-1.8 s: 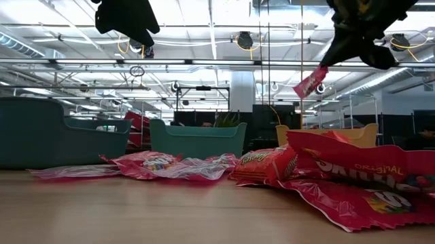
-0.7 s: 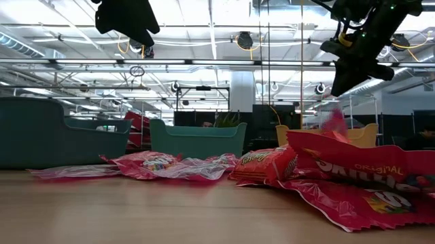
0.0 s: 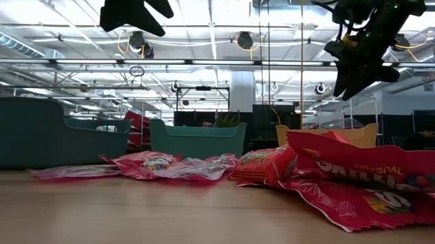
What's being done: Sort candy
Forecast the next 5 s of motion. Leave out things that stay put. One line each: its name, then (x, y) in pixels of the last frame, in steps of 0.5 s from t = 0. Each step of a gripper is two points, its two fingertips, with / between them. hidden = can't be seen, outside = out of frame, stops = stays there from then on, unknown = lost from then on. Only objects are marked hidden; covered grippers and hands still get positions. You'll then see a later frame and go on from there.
orange Reese's packet: (264, 157) (264, 157) (264, 157) (264, 157) (264, 157) (264, 157) (263, 157) (261, 158) (266, 143) (223, 114) (168, 82)
robot's left gripper: (164, 35)/(173, 17) (168, 40)/(178, 26) (162, 57)/(178, 39) (172, 53)/(187, 35) (203, 61)/(222, 40) (267, 45)/(287, 29) (280, 103)/(302, 96) (277, 157)/(297, 160) (286, 153)/(287, 153) (284, 73)/(285, 73) (208, 40)/(209, 40)
robot's right gripper: (336, 98)/(343, 101) (338, 96)/(346, 100) (344, 77)/(351, 83) (353, 57)/(356, 67) (375, 47)/(370, 58) (397, 59)/(387, 67) (396, 58)/(386, 66) (396, 58)/(386, 66) (394, 56)/(385, 64) (391, 51)/(382, 60) (386, 42)/(376, 52)

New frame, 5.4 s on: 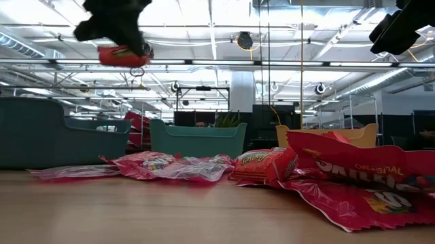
orange Reese's packet: (124, 56) (97, 65) (89, 85) (95, 111) (100, 132) stops
robot's left gripper: (142, 59)/(143, 58) (120, 71)/(122, 69) (95, 75)/(98, 74) (100, 74)/(108, 71) (129, 64)/(136, 58) (140, 72)/(145, 67) (150, 85)/(154, 82) (127, 86)/(136, 80) (116, 81)/(126, 73) (113, 84)/(127, 73) (66, 149)/(77, 145)
robot's right gripper: (384, 42)/(374, 51) (382, 39)/(373, 49) (377, 26)/(368, 38) stops

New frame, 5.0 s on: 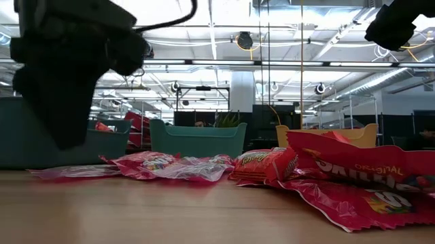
orange Reese's packet: (100, 132) (95, 123) hidden hidden (88, 131) stops
flat pink and clear wrapper: (75, 172) (75, 169) (82, 167) (107, 138) (145, 91) (172, 78) (194, 97) hidden hidden hidden hidden
dark blue-green plastic bin: (58, 136) (49, 129) (49, 133) stops
robot's left gripper: (66, 149)/(77, 145) (52, 187)/(65, 190) (67, 178)/(68, 178) (95, 128)/(96, 128) (137, 81)/(137, 81) (160, 76)/(160, 76) (185, 94)/(186, 93) (190, 95)/(192, 94) (189, 88)/(191, 86) (186, 80)/(189, 78) (152, 66)/(154, 63)
robot's right gripper: (378, 27)/(368, 38) (378, 27)/(368, 39) (378, 27)/(368, 38) (378, 28)/(368, 39) (378, 28)/(368, 39) (368, 29)/(361, 39) (368, 28)/(361, 39) (368, 28)/(361, 40) (366, 23)/(360, 35) (364, 18)/(358, 31) (358, 0)/(352, 16)

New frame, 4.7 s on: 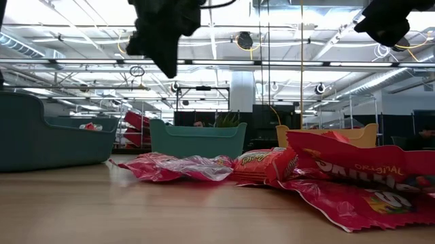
small red candy packet: hidden hidden hidden hidden hidden hidden hidden hidden (400, 60) (341, 57) (321, 86)
robot's left gripper: (172, 78)/(174, 76) (138, 56)/(139, 53) (129, 50)/(130, 47) (124, 46)/(125, 42) (127, 48)/(126, 44) (155, 71)/(155, 71) (148, 81)/(147, 79) (145, 66)/(143, 63) (144, 69)/(142, 66) (119, 60)/(118, 56) (122, 56)/(121, 52)
robot's right gripper: (364, 16)/(357, 29) outside/(352, 15) outside/(352, 15) (358, 11)/(350, 24) (384, 56)/(360, 72) outside/(414, 121) outside/(430, 156) outside (416, 85)/(415, 85) (330, 53)/(330, 53) (317, 87)/(319, 87)

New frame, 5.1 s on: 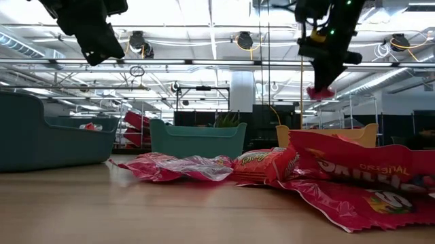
robot's left gripper: (122, 56)/(121, 52) (121, 56)/(120, 52) (122, 56)/(120, 53) (122, 56)/(120, 53) (113, 43)/(111, 38) (109, 41)/(107, 36) (120, 59)/(118, 50) (139, 50)/(138, 39) (159, 72)/(157, 66) (170, 121)/(162, 122) (160, 168)/(151, 173)
robot's right gripper: (317, 92)/(320, 92) (314, 95)/(322, 94) (314, 83)/(323, 85) (316, 66)/(322, 70) (330, 57)/(333, 63) (335, 56)/(337, 62) (335, 57)/(337, 63) (344, 58)/(343, 63) (342, 72)/(337, 77) (342, 77)/(335, 83) (344, 76)/(337, 82)

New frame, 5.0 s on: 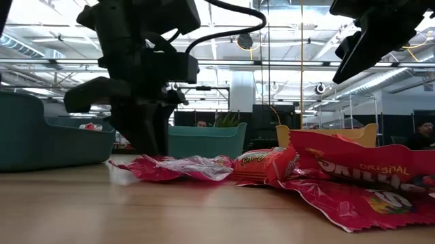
small orange candy packet: hidden hidden hidden (79, 66) (82, 67) (97, 134) stops
robot's left gripper: (160, 168)/(151, 173) (169, 127)/(169, 127) (119, 63)/(119, 62) (81, 65)/(83, 65) (85, 65)/(88, 64) (75, 67)/(81, 66) (85, 66)/(90, 64) (71, 68)/(87, 65) (80, 67)/(99, 60) (85, 66)/(104, 58) (85, 66)/(105, 58)
robot's right gripper: (344, 76)/(337, 82) (344, 76)/(336, 82) (341, 73)/(333, 79) (341, 73)/(333, 79) (340, 71)/(332, 78) (340, 71)/(332, 78) (340, 71)/(332, 77) (340, 71)/(332, 77) (340, 71)/(332, 77) (301, 69)/(298, 75) (291, 81)/(289, 84)

